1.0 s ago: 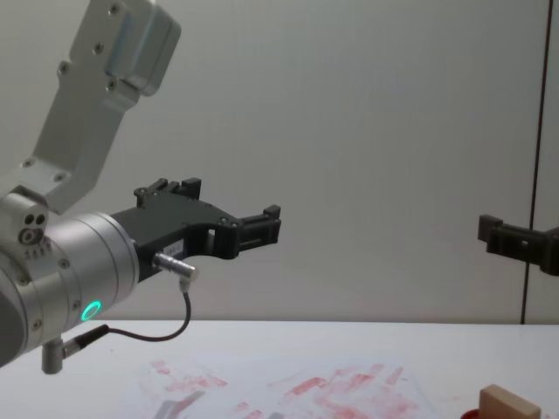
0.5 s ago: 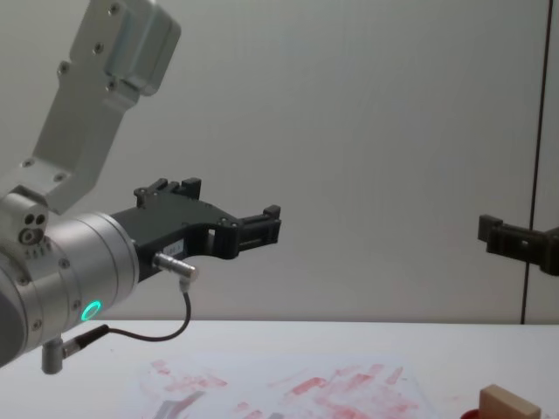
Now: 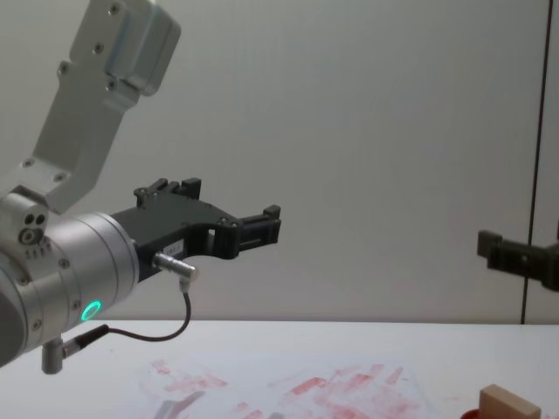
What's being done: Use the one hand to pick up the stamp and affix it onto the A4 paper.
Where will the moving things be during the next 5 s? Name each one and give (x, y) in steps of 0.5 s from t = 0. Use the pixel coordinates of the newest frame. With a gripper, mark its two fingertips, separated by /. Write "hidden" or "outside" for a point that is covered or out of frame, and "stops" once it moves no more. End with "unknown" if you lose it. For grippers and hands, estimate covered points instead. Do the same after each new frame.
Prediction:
wooden block stamp: (509, 410) (509, 410) (509, 410) (509, 410) (508, 408) (505, 399) (463, 357) (417, 357) (392, 381) (387, 389) (388, 376)
right gripper: (486, 244)/(557, 226) (493, 305)/(557, 282) (488, 366)/(556, 339) (482, 401)/(538, 375) (490, 408)/(522, 392) (492, 395)/(514, 386) (451, 354)/(473, 343) (406, 351)/(426, 342) (380, 377)/(401, 367) (375, 385)/(396, 375) (377, 372)/(398, 363)

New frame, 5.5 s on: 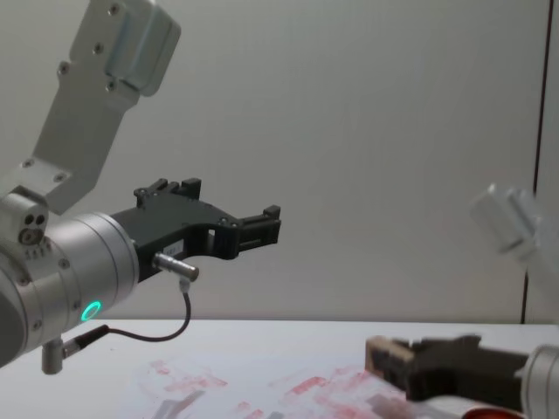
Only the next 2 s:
wooden block stamp: (390, 363) (429, 369) (467, 375) (493, 390) (497, 407)
right gripper: (379, 360)/(399, 350) (417, 366)/(437, 356) (455, 372)/(476, 362) (481, 387)/(501, 377) (485, 405)/(505, 395)

